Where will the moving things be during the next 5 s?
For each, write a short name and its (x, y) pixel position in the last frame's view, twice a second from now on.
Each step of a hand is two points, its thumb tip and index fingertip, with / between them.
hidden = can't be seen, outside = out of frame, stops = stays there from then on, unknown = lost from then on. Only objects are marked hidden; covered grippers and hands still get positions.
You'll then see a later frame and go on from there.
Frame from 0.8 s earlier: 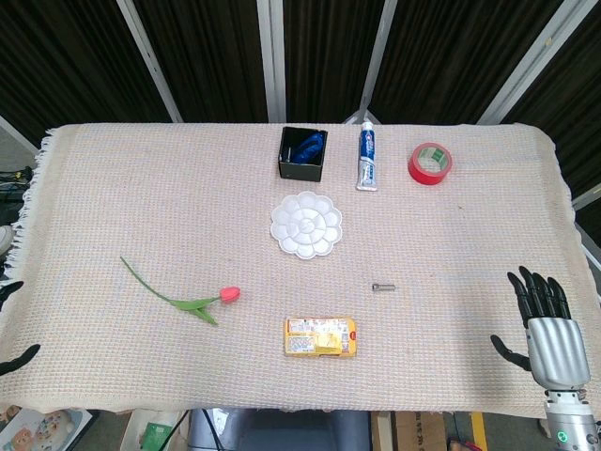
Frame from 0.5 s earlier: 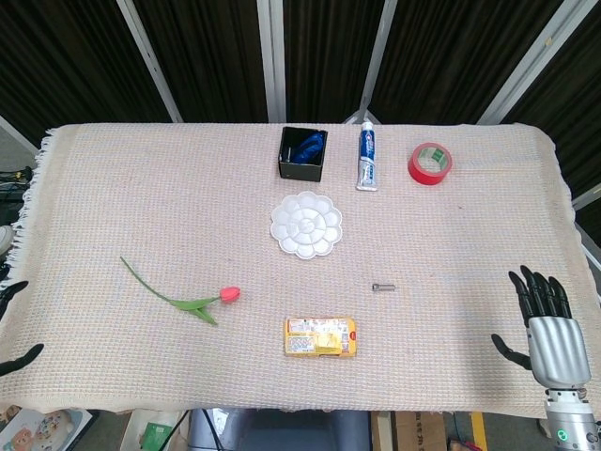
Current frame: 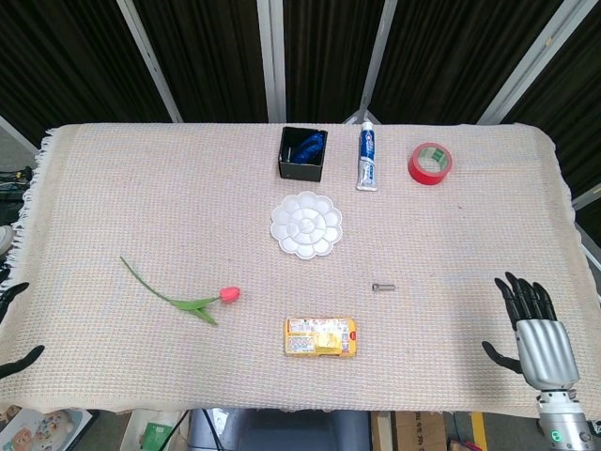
left robot hand: (43, 347)/(28, 284) (45, 347)/(31, 284) (46, 346)/(33, 283) (47, 342)/(34, 280) (48, 341)/(35, 279) stops
right robot hand: (484, 343)/(496, 279) (450, 329)/(456, 270) (421, 313)/(423, 264) (402, 297)/(405, 266) (395, 296)/(398, 277) (392, 294)/(396, 278) (391, 294)/(395, 279) (392, 291)/(396, 281) (392, 290)/(396, 283) (391, 289)/(394, 284) (389, 289)/(391, 284)

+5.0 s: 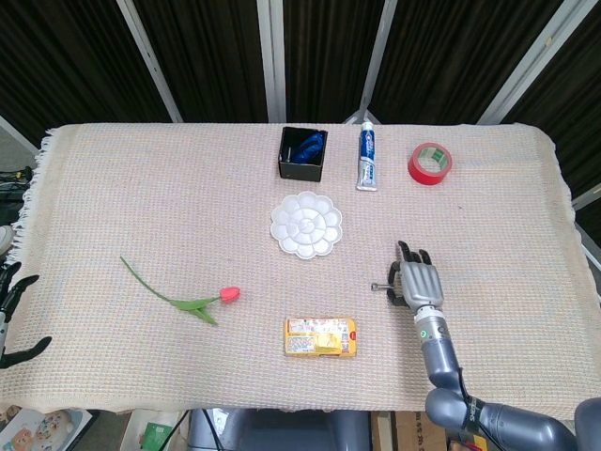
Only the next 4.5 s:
right robot hand: (389, 289)/(391, 284) (391, 288)/(393, 283) (386, 287)/(387, 281) (379, 279)/(381, 272) (379, 279)/(381, 272) (378, 279)/(380, 273) (378, 280)/(379, 273) (379, 281)/(378, 269) (401, 281)/(399, 257) (450, 299)/(451, 259)

